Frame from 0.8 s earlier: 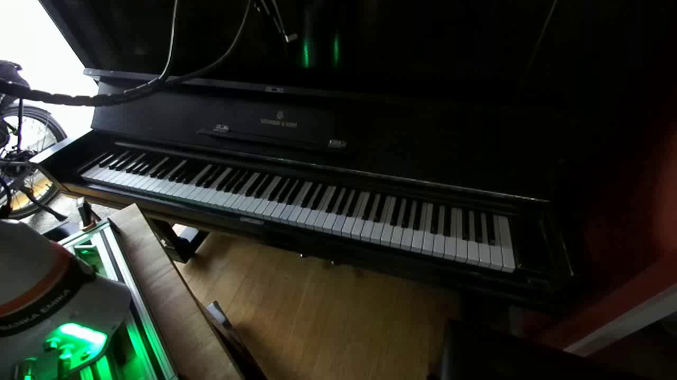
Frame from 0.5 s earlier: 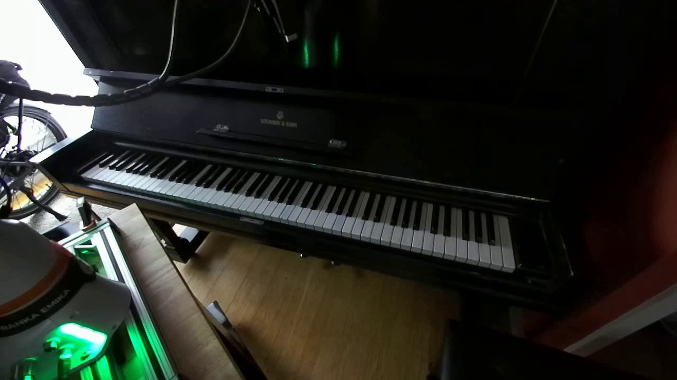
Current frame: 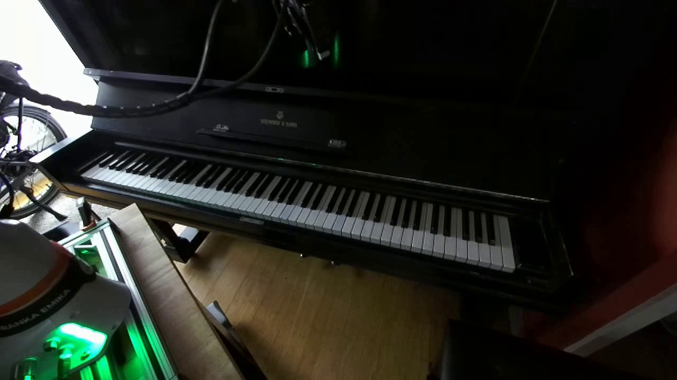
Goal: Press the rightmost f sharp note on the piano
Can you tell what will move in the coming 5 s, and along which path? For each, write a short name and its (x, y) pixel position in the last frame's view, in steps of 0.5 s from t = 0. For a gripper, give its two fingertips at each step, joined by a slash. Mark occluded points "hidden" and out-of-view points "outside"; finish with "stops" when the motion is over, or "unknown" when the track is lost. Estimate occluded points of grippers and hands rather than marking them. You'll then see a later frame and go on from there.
gripper: (327, 70)/(305, 53) (383, 136)/(361, 115) (394, 152)/(372, 130) (416, 185)/(404, 158) (422, 218)/(418, 201) (442, 218)/(442, 217) (452, 221)/(452, 220) (452, 221)/(452, 221) (458, 225)/(457, 225) (463, 230)/(463, 229) (465, 232)/(465, 232)

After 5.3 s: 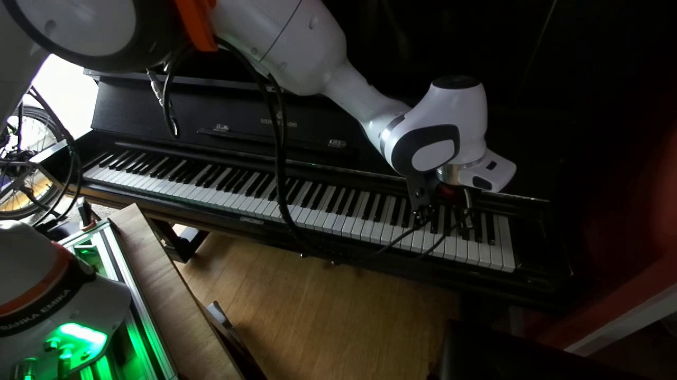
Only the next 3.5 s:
gripper: (464, 235)/(464, 235) (465, 236)/(464, 236) (467, 236)/(467, 235) (482, 227)/(478, 218) (489, 215)/(477, 192) (486, 210)/(469, 183) (460, 208)/(444, 181) (439, 199)/(425, 171)

